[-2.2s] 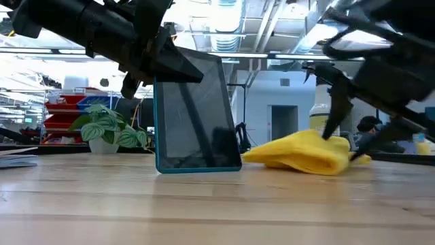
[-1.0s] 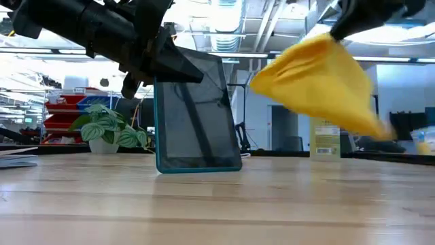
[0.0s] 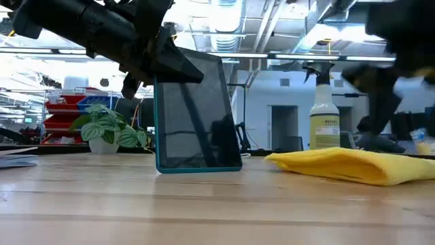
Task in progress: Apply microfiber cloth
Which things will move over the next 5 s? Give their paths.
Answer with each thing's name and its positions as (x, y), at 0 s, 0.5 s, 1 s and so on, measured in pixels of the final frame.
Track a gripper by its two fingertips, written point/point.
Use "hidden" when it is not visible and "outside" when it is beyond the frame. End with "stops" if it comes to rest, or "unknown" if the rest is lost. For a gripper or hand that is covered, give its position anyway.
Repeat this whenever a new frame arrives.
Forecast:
teal tablet: (195, 111) (197, 112) (205, 110) (237, 94) (247, 78) (248, 77) stops
yellow microfiber cloth: (357, 165) (342, 150) (316, 120) (257, 51) (250, 75) (266, 73) (281, 71) (297, 69) (308, 65) (290, 43) (298, 41)
left gripper: (203, 78)/(196, 81) (204, 79)/(196, 82) (211, 77)/(203, 80) (237, 61)/(230, 65) (239, 42)/(233, 46) (240, 42)/(233, 46) (240, 42)/(233, 46) stops
right gripper: (374, 135)/(360, 129) (353, 125)/(343, 119) (318, 98)/(314, 94) (248, 35)/(248, 37) (243, 93)/(245, 89) (253, 83)/(255, 80) (263, 73)/(264, 70) (276, 63)/(276, 60) (288, 48)/(287, 45) (268, 29)/(269, 27) (273, 23)/(274, 21)

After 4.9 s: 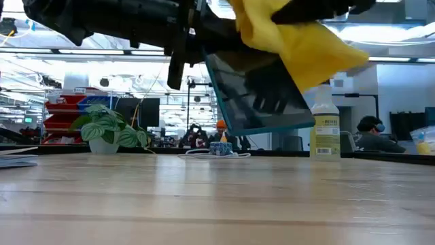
teal tablet: (251, 76) (250, 79) (248, 82) (247, 84) (246, 84) (252, 71) (253, 69) (254, 66) (255, 64) (256, 64) (254, 70)
yellow microfiber cloth: (296, 37) (303, 57) (309, 78) (311, 46) (321, 74) (301, 50) (307, 94) (288, 81) (302, 77) (304, 77) (303, 41)
left gripper: (243, 40)/(237, 44) (243, 43)/(236, 47) (243, 45)/(236, 49) (243, 46)/(236, 50) (242, 47)/(235, 51) (248, 34)/(241, 39) (251, 31)/(243, 35) (249, 28)/(242, 32) (249, 27)/(242, 31) (248, 26)/(241, 30) (249, 34)/(242, 38)
right gripper: (271, 19)/(272, 18) (283, 39)/(283, 37) (294, 59)/(294, 55) (290, 20)/(290, 17) (309, 46)/(307, 43) (282, 25)/(282, 22) (287, 74)/(287, 71) (271, 57)/(272, 55) (281, 52)/(282, 49) (285, 56)/(285, 53) (280, 25)/(280, 24)

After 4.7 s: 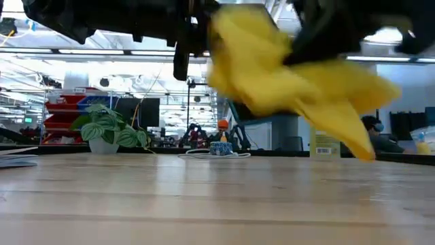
teal tablet: (256, 64) (253, 74) (251, 73) (245, 72) (238, 102) (229, 132) (217, 163) (222, 173) stops
yellow microfiber cloth: (298, 79) (307, 15) (280, 33) (287, 101) (336, 126) (376, 148) (379, 154) stops
left gripper: (248, 27)/(241, 31) (250, 39)/(243, 43) (250, 37)/(243, 41) (251, 37)/(243, 42) (247, 65)/(239, 69) (239, 95)/(230, 101) (216, 134)/(204, 144) (203, 121)/(190, 136) (173, 91)/(166, 108) (139, 59)/(140, 78) (128, 69)/(129, 84)
right gripper: (282, 63)/(282, 59) (279, 0)/(279, 0) (257, 10)/(257, 8) (269, 93)/(270, 89) (328, 116)/(327, 111) (377, 134)/(372, 130) (390, 136)/(368, 131) (377, 82)/(366, 88) (370, 53)/(361, 64) (365, 32)/(355, 45) (354, 43)/(346, 54)

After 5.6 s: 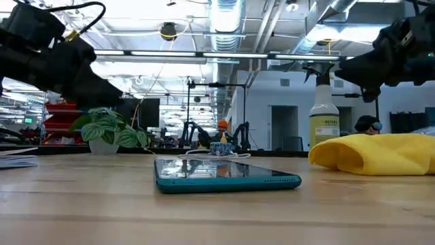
left gripper: (123, 94)/(122, 102) (119, 68)/(125, 81) (114, 46)/(122, 61) (113, 46)/(121, 62) stops

